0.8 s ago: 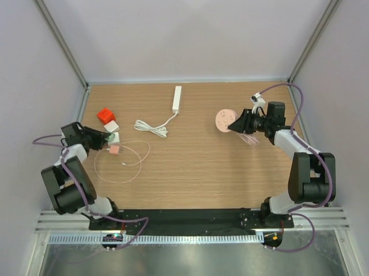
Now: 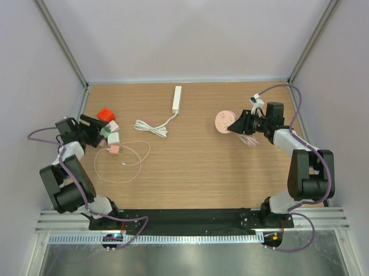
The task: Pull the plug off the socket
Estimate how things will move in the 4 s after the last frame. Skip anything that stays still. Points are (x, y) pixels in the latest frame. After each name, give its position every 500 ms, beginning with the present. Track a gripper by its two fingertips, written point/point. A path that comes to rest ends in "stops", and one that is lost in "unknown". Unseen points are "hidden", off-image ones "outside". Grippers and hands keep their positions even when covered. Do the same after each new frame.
round pink socket with cord: (225, 122) (217, 125) (200, 107) (190, 104) (188, 105) stops
robot's left gripper: (103, 136)/(107, 123) (102, 138)/(109, 123) (105, 138)/(111, 123) (108, 140)/(113, 124) (109, 134)/(114, 120) (117, 127)/(128, 118) (108, 130)/(127, 126) (106, 139)/(126, 136) (106, 140)/(127, 137)
robot's right gripper: (228, 128)/(232, 128) (219, 131)/(223, 131) (200, 112)/(204, 114) (188, 106)/(191, 109) (191, 105)/(202, 110) (212, 101)/(229, 98) (258, 119)/(280, 117) (269, 132)/(293, 135) (274, 132)/(298, 138)

